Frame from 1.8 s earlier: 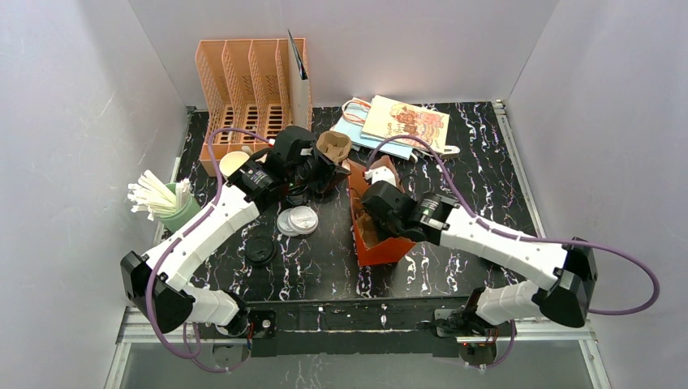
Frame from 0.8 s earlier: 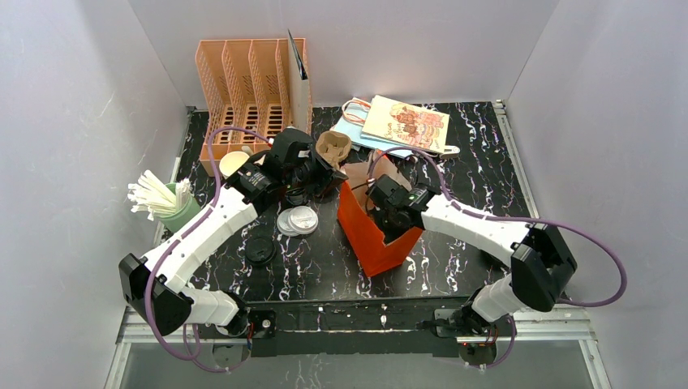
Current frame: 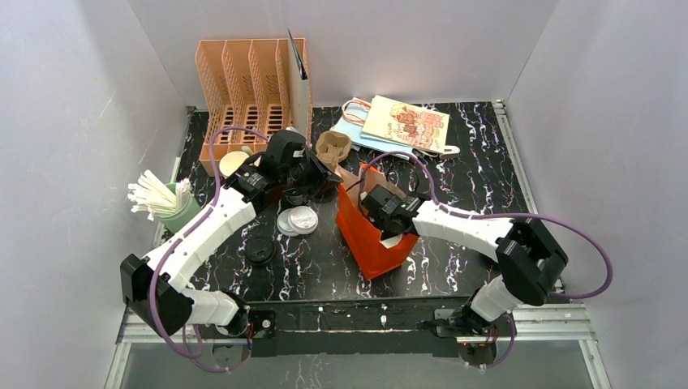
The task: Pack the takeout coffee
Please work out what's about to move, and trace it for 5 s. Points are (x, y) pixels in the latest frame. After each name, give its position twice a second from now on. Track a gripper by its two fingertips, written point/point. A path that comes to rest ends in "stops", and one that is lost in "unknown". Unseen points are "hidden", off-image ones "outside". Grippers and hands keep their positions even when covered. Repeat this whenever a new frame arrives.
brown pulp cup carrier: hidden hidden (372, 222) (374, 222) (377, 222) (372, 222) (376, 225) hidden hidden (383, 229) (385, 229)
left gripper: (340, 183)/(342, 179) (337, 189)/(339, 186) (338, 189)/(340, 186) (343, 183)/(345, 179) (349, 172)/(351, 169) (349, 175)/(351, 172) (343, 183)/(346, 180) (340, 193)/(342, 190) (338, 196)/(340, 193) (336, 195)/(338, 192) (340, 190)/(342, 186)
right gripper: (365, 224)/(372, 215) (362, 225)/(369, 216) (360, 224)/(367, 215) (365, 219)/(369, 209) (374, 210)/(375, 199) (373, 210)/(374, 198) (366, 218)/(369, 208) (358, 220)/(364, 210) (363, 215)/(369, 205) (384, 201)/(383, 190) (380, 208)/(379, 196)

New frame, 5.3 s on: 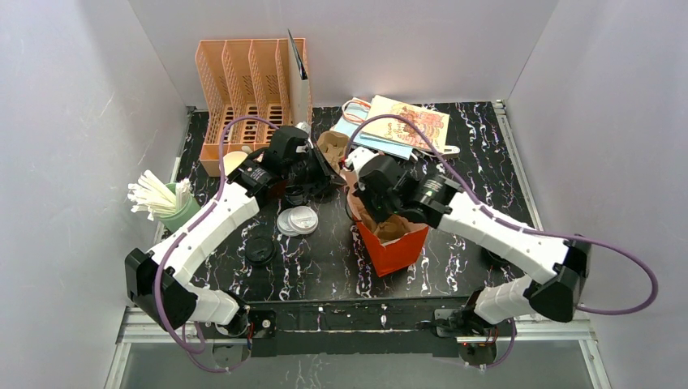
orange paper bag: (387, 221) (388, 220) (389, 216) (390, 212) (386, 209) (387, 210) (386, 210) (382, 210) (376, 208) (381, 217) (386, 225)
brown pulp cup carrier: (388, 229) (388, 229) (388, 227) hidden hidden hidden (383, 219) (379, 220) (374, 218) (383, 229) (386, 237)
left gripper: (344, 185)/(346, 182) (346, 184)/(348, 181) (349, 182)/(351, 179) (354, 179)/(356, 176) (353, 176)/(355, 173) (354, 174)/(356, 171) (354, 176)/(356, 173) (352, 186)/(354, 182) (350, 192)/(353, 189) (347, 196)/(349, 193) (348, 191)/(350, 185)
right gripper: (369, 219)/(371, 207) (375, 225)/(380, 215) (375, 228)/(382, 218) (376, 227)/(383, 218) (373, 225)/(380, 216) (376, 220)/(380, 209) (378, 218)/(379, 206) (377, 222)/(377, 209) (372, 224)/(371, 212) (373, 222)/(373, 210) (373, 212)/(372, 200)

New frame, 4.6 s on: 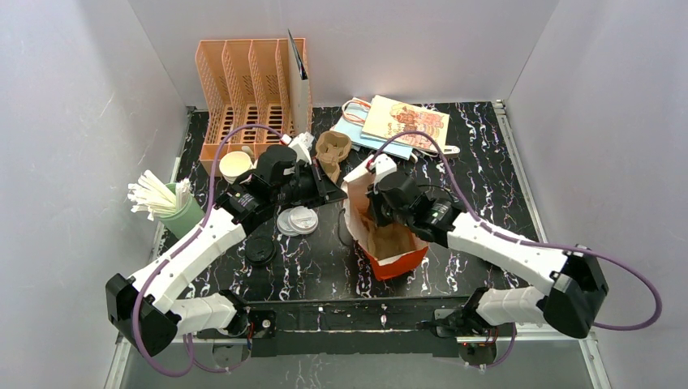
orange paper bag: (384, 220) (387, 227) (386, 226) (386, 225) (378, 217) (381, 215) (383, 214) (384, 210) (385, 207) (390, 206) (393, 203)
brown pulp cup carrier: (387, 233) (386, 239) (386, 238) (386, 237) hidden hidden hidden (382, 224) (381, 224) (382, 222) (380, 215)
left gripper: (345, 198)/(347, 194) (349, 188)/(350, 182) (363, 163)/(366, 156) (356, 174)/(359, 170) (338, 183)/(341, 177) (355, 175)/(357, 167) (362, 183)/(367, 178) (355, 183)/(359, 180) (354, 186)/(358, 182) (356, 195)/(358, 191) (351, 202)/(354, 198)
right gripper: (375, 221)/(374, 208) (372, 209)/(371, 197) (376, 197)/(375, 185) (376, 201)/(375, 189) (375, 201)/(374, 189) (375, 207)/(374, 195) (378, 212)/(377, 199) (387, 222)/(386, 208) (390, 230)/(389, 214) (384, 233)/(381, 214) (372, 226)/(369, 207)

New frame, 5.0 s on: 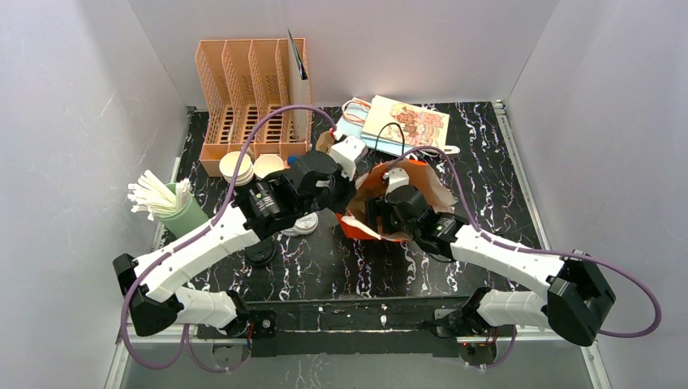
orange paper bag: (392, 202) (380, 202) (377, 201) (368, 211) (368, 206) (368, 208) (367, 212) (367, 212) (366, 212) (365, 211) (355, 204)
brown pulp cup carrier: (380, 214) (367, 214) (364, 214) (364, 220) (362, 214) (358, 215) (355, 218) (354, 218) (354, 218) (354, 217) (346, 213)
left gripper: (350, 202)/(354, 198) (336, 217)/(338, 213) (333, 222)/(335, 218) (336, 219)/(339, 215) (339, 201)/(342, 196) (344, 199)/(346, 191) (358, 188)/(361, 181) (362, 168)/(365, 162) (356, 146)/(359, 141) (361, 152)/(363, 149) (361, 154)/(363, 151)
right gripper: (371, 225)/(368, 206) (362, 226)/(359, 204) (364, 222)/(360, 200) (373, 206)/(368, 183) (377, 213)/(375, 195) (370, 222)/(370, 208) (362, 227)/(363, 214) (361, 227)/(362, 214) (362, 227)/(363, 214) (365, 227)/(364, 212) (357, 223)/(355, 207)

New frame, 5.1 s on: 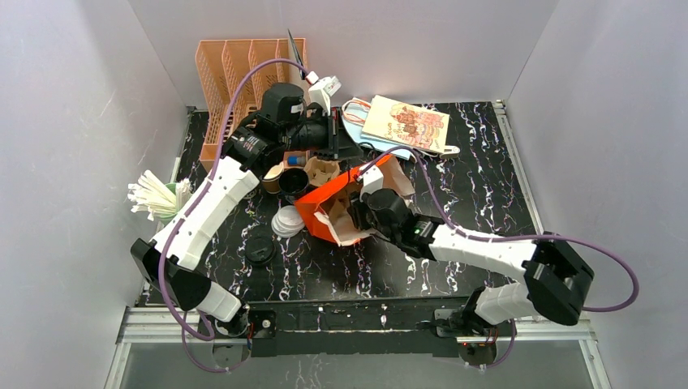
orange paper bag: (351, 202) (351, 203) (351, 204) (351, 204) (359, 202) (367, 200) (367, 207) (358, 199) (364, 202) (370, 211) (378, 216)
brown pulp cup carrier: (344, 212) (345, 210) (346, 208) (347, 207) (354, 206) (360, 202) hidden (351, 202) (357, 205) (366, 219) (371, 225)
left gripper: (361, 155)/(363, 152) (364, 150)/(367, 147) (368, 145)/(370, 142) (362, 144)/(365, 141) (359, 142)/(361, 139) (366, 138)/(368, 135) (366, 160)/(368, 157) (364, 159)/(366, 156) (362, 140)/(365, 137) (358, 149)/(360, 146) (346, 175)/(347, 172)
right gripper: (354, 221)/(353, 205) (350, 215)/(352, 198) (347, 209)/(350, 191) (356, 212)/(358, 195) (366, 216)/(365, 198) (377, 218)/(376, 199) (376, 224)/(376, 207) (363, 211)/(364, 196) (367, 208)/(371, 188) (372, 205)/(378, 188) (375, 206)/(377, 188)

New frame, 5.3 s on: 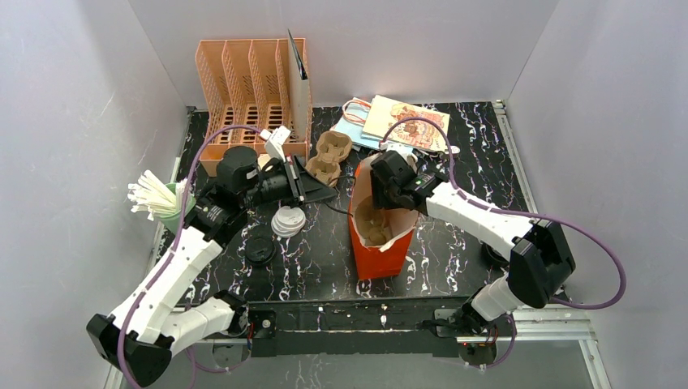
left gripper: (337, 194)/(338, 191) (340, 157)/(342, 151) (369, 168)/(373, 158) (356, 193)/(361, 189) (353, 198)/(358, 194) (352, 206)/(355, 202) (353, 214)/(355, 210) (354, 214)/(356, 211) (350, 220)/(352, 217) stops
right gripper: (377, 206)/(375, 188) (371, 198)/(367, 177) (371, 198)/(367, 177) (371, 199)/(367, 178) (372, 206)/(369, 183) (376, 211)/(374, 187) (381, 214)/(378, 192) (382, 219)/(378, 200) (380, 220)/(375, 203) stops

